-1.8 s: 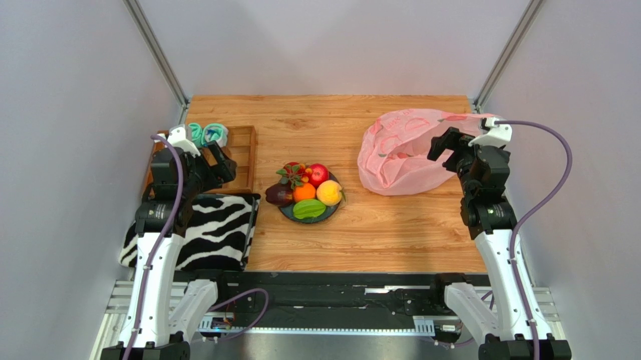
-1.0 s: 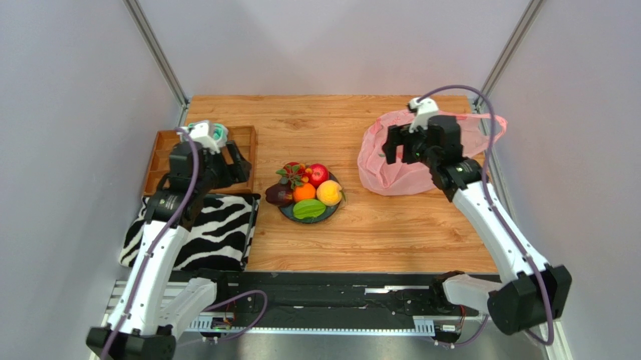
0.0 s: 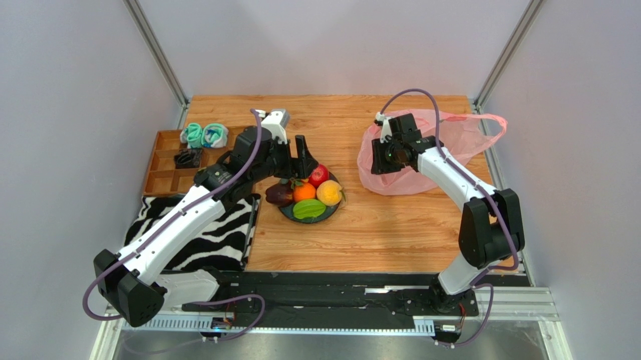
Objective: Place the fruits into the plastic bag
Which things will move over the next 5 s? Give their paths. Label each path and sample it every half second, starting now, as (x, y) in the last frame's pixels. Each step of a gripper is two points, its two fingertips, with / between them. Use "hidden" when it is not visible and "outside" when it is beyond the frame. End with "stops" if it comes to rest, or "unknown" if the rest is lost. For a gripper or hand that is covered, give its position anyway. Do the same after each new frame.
pink plastic bag: (419, 151) (395, 144) (384, 139) (374, 136) (371, 136) (370, 137) (368, 139) (362, 140) (350, 137) (353, 132) (361, 126)
robot's left gripper: (294, 161)/(317, 163) (306, 145)/(328, 149) (321, 134)/(341, 139) (324, 135)/(344, 138) (324, 135)/(339, 136) (337, 130)/(337, 130) (326, 134)/(326, 134) (325, 132)/(325, 132) (328, 138)/(328, 138) (308, 120)/(308, 120) (312, 92)/(312, 92)
robot's right gripper: (373, 171)/(379, 170) (363, 128)/(363, 128) (346, 119)/(346, 119) (332, 116)/(332, 116) (331, 118)/(331, 118) (331, 116)/(332, 117) (373, 110)/(386, 120) (359, 137)/(370, 141) (341, 138)/(357, 145) (372, 129)/(392, 138) (390, 112)/(411, 124)

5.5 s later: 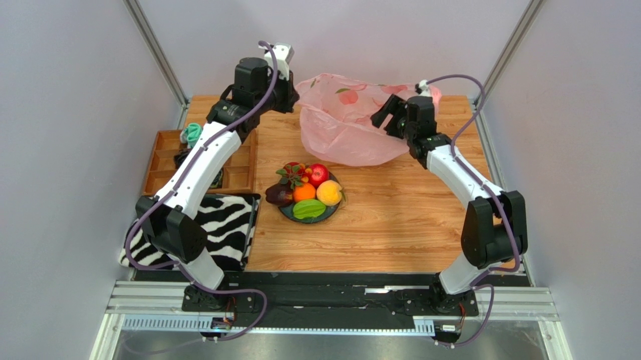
pink plastic bag: (361, 120) (351, 137) stops
robot's left gripper: (298, 96)/(298, 96) (291, 118)/(291, 118) (292, 128)/(292, 128) (296, 131)/(296, 131) stops
robot's right gripper: (372, 117)/(391, 128) (347, 135)/(365, 135) (305, 165)/(320, 156) (306, 175)/(319, 170) (304, 172)/(316, 168) (304, 174)/(314, 170) (304, 174)/(313, 171) (302, 174)/(312, 169) (301, 172)/(311, 168) (304, 171)/(309, 168) (308, 170)/(308, 170)

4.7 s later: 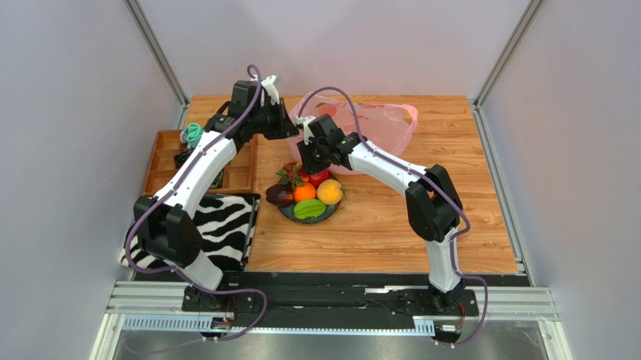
robot's right gripper: (304, 171)/(309, 169) (308, 168)/(308, 168) (305, 175)/(309, 172) (297, 178)/(308, 174) (294, 178)/(306, 173) (296, 181)/(309, 176) (295, 184)/(307, 179) (295, 185)/(300, 183) (295, 178)/(309, 172) (320, 184)/(342, 176) (322, 196)/(344, 187)

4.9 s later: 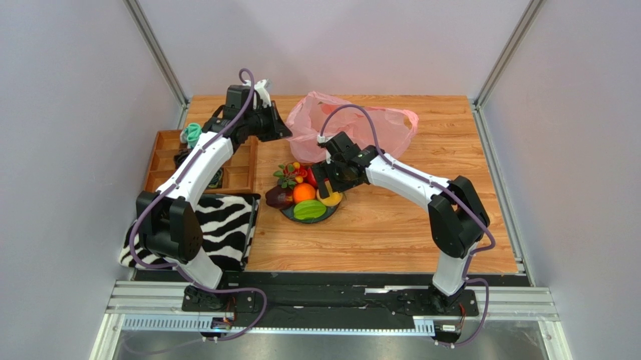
yellow round fruit: (330, 194) (329, 194) (336, 188) (352, 142) (338, 123) (355, 132) (363, 141) (364, 144) (366, 146) (372, 159) hidden
robot's left gripper: (290, 134)/(290, 134) (291, 134)/(291, 134) (291, 135)/(291, 135) (291, 135)/(291, 135) (297, 137)/(297, 137) stops
robot's right gripper: (322, 196)/(344, 187) (321, 196)/(340, 189) (329, 193)/(347, 186) (346, 148)/(367, 144) (330, 124)/(350, 121) (344, 133)/(364, 132) (355, 140)/(376, 140) (351, 142)/(374, 141) (351, 141)/(375, 140) (350, 141)/(372, 139) (321, 174)/(339, 166)

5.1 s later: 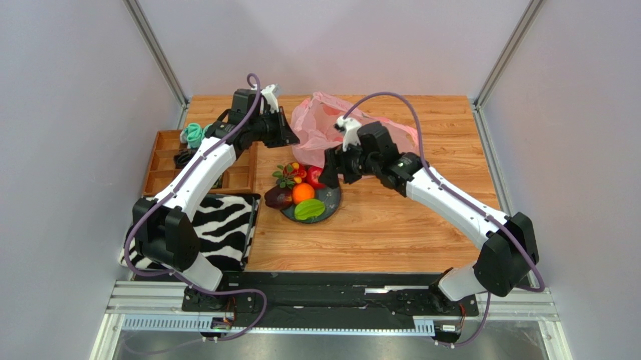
red apple: (319, 177) (319, 177) (319, 177) (319, 177) (319, 177) (325, 177) (331, 177) (324, 180) (349, 136) (363, 130) (364, 140)
robot's right gripper: (319, 180)/(337, 171) (308, 194)/(326, 183) (313, 182)/(333, 174) (309, 179)/(329, 171) (310, 177)/(329, 170) (316, 177)/(333, 171) (322, 179)/(339, 172) (319, 185)/(336, 175) (336, 144)/(355, 137) (356, 127)/(375, 126) (355, 135)/(373, 134)

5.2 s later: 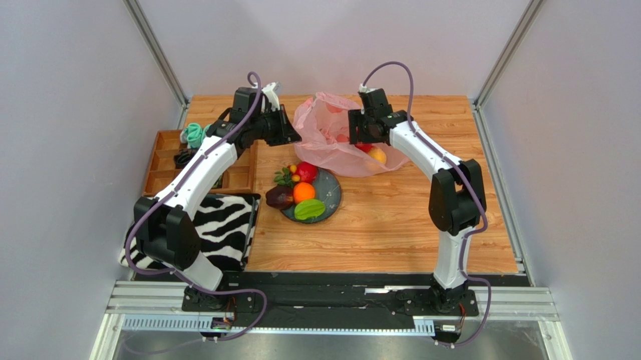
red apple: (364, 141) (360, 148) (363, 152) (361, 155) stops
robot's right gripper: (352, 141)/(370, 139) (349, 155)/(367, 153) (348, 157)/(371, 154) (345, 148)/(368, 145) (340, 142)/(361, 140) (301, 194)/(319, 180) (299, 196)/(319, 186) (299, 196)/(319, 188) (295, 194)/(315, 189) (299, 191)/(318, 186) (304, 188)/(326, 183)

